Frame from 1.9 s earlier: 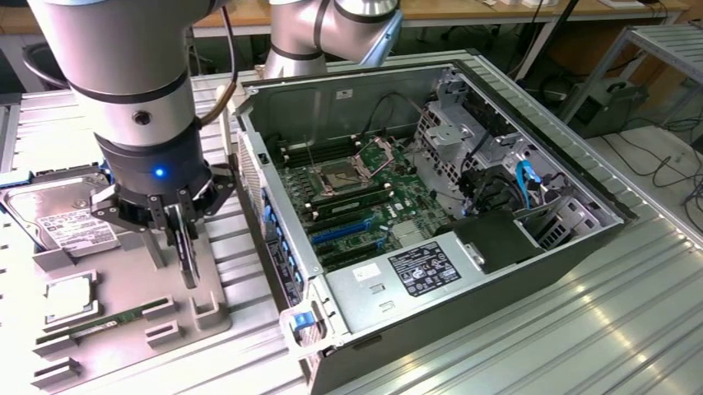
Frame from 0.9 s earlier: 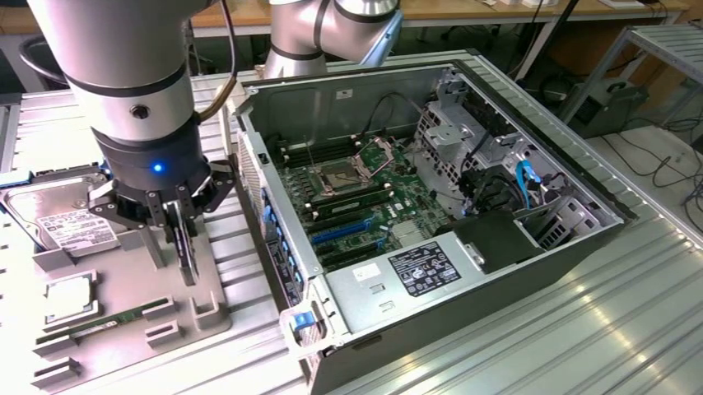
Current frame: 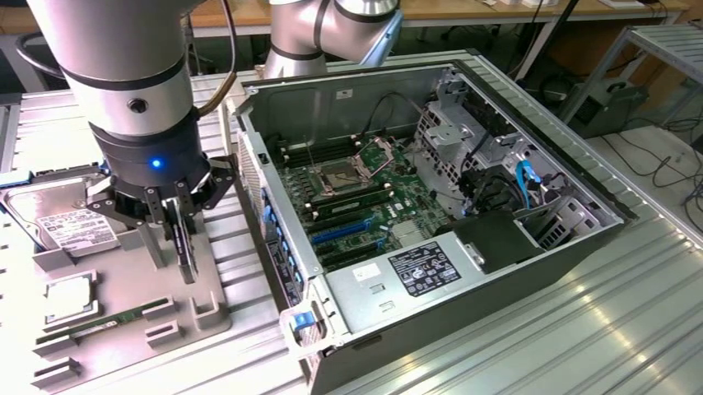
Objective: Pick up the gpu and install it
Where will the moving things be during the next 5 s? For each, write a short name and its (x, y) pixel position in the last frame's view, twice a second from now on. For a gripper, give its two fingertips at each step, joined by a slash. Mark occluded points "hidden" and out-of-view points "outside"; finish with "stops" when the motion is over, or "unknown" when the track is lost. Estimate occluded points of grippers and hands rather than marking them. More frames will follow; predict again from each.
graphics card: (182, 238) (182, 236) (181, 234) (180, 233) (180, 231) (179, 229) (178, 226) (177, 224) (177, 222) (176, 219) (175, 216)
gripper: (190, 229)/(174, 233) (189, 228)/(174, 232) (189, 226)/(173, 230) (189, 225)/(172, 229) (188, 223)/(172, 227) (187, 221)/(171, 225) (187, 219)/(170, 223) (186, 216)/(169, 220) (185, 214)/(168, 218) (184, 211)/(167, 215) (183, 208)/(166, 212)

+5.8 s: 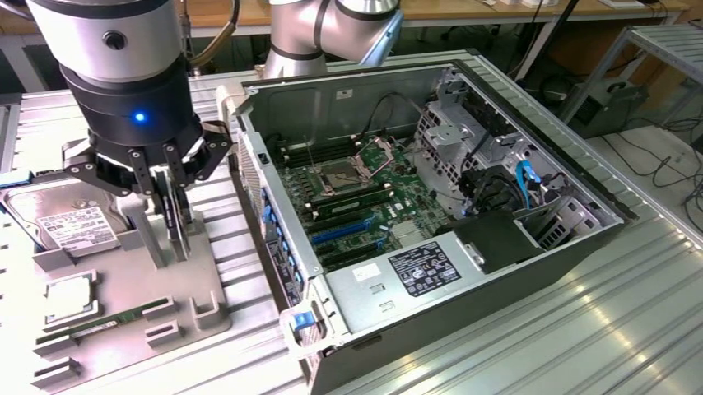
graphics card: (174, 211) (173, 208) (172, 206) (172, 204) (171, 201) (170, 198) (168, 194) (166, 189) (164, 181) (157, 166) (149, 150)
gripper: (182, 204)/(165, 208) (181, 201)/(163, 205) (180, 198)/(162, 202) (179, 196)/(161, 200) (178, 193)/(160, 197) (177, 190)/(159, 194) (177, 187)/(158, 191) (175, 181)/(156, 185) (174, 178)/(154, 182) (168, 161)/(148, 165) (163, 144)/(141, 148)

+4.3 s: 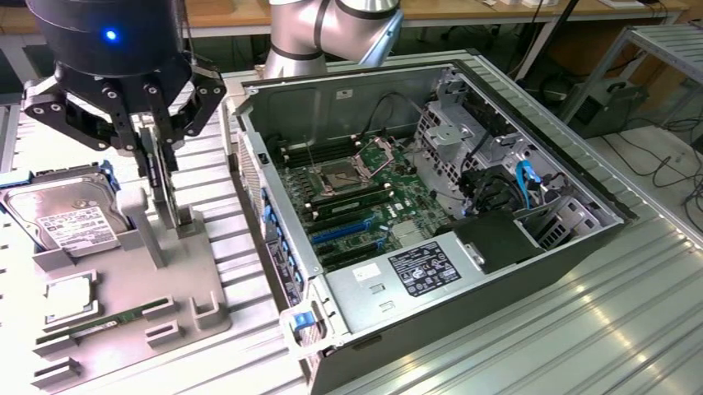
graphics card: (160, 172) (153, 157) (159, 148) (175, 145) (183, 144) (191, 142) (199, 141) (207, 140) (214, 139) (223, 137) (230, 136)
gripper: (171, 169)/(151, 173) (165, 152)/(144, 155) (176, 142)/(155, 145) (186, 140)/(165, 144) (191, 139)/(171, 143) (198, 138)/(179, 141) (207, 137)/(187, 140) (215, 135)/(196, 138) (222, 134)/(203, 137) (228, 133)/(209, 136) (235, 132)/(216, 135)

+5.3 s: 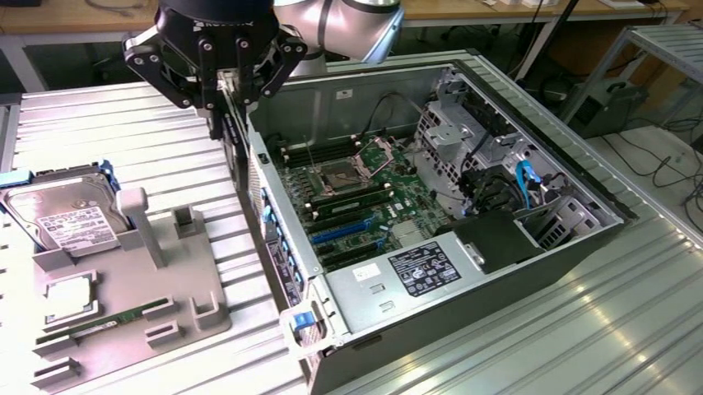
graphics card: (234, 135) (239, 134) (244, 134) (249, 133) (255, 133) (260, 132) (265, 131) (270, 130) (274, 130) (278, 130) (282, 129)
gripper: (238, 131)/(219, 134) (243, 131)/(225, 134) (248, 130)/(230, 133) (253, 129)/(235, 132) (258, 128)/(240, 131) (263, 127)/(245, 130) (268, 126)/(250, 129) (272, 126)/(255, 129) (276, 125)/(259, 128) (279, 124)/(262, 127) (282, 124)/(265, 127)

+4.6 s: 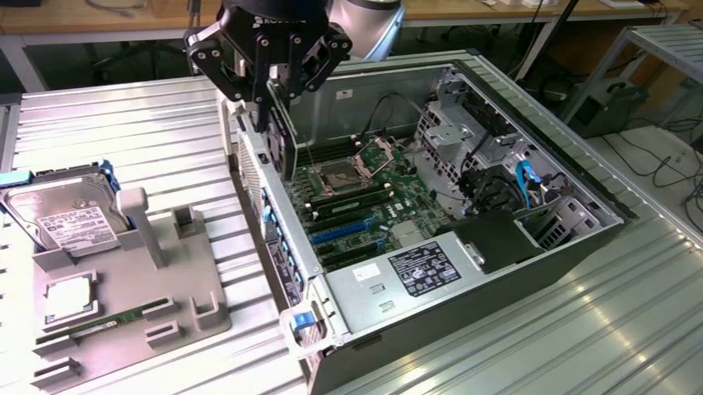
graphics card: (279, 129) (283, 129) (286, 129) (290, 128) (296, 128) (302, 127) (308, 126) (310, 125) (312, 125) (315, 125) (318, 125)
gripper: (280, 124)/(263, 127) (282, 124)/(266, 127) (286, 123)/(269, 126) (290, 123)/(274, 125) (297, 121)/(281, 124) (302, 121)/(285, 123) (305, 120)/(289, 123) (308, 120)/(292, 122) (310, 119)/(295, 122) stops

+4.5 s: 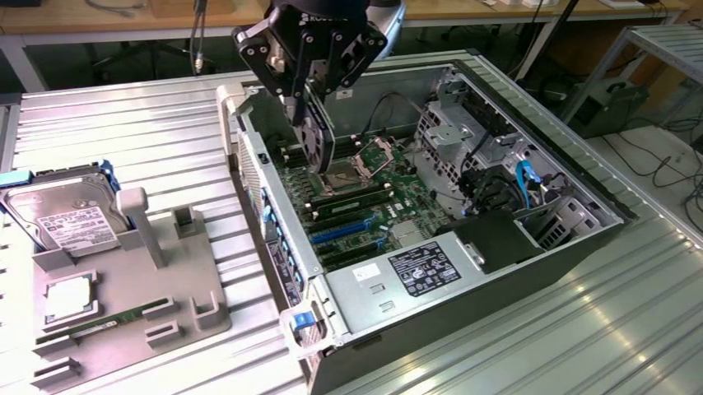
graphics card: (315, 125) (318, 125) (321, 124) (324, 124) (328, 123) (332, 123) (337, 122) (341, 122) (346, 121) (350, 121) (353, 121)
gripper: (312, 119)/(297, 122) (315, 119)/(299, 121) (318, 118)/(302, 121) (320, 118)/(305, 120) (324, 117)/(308, 120) (329, 116)/(314, 119) (334, 116)/(319, 118) (337, 115)/(322, 118) (342, 115)/(327, 117) (346, 114)/(331, 117) (348, 114)/(333, 117)

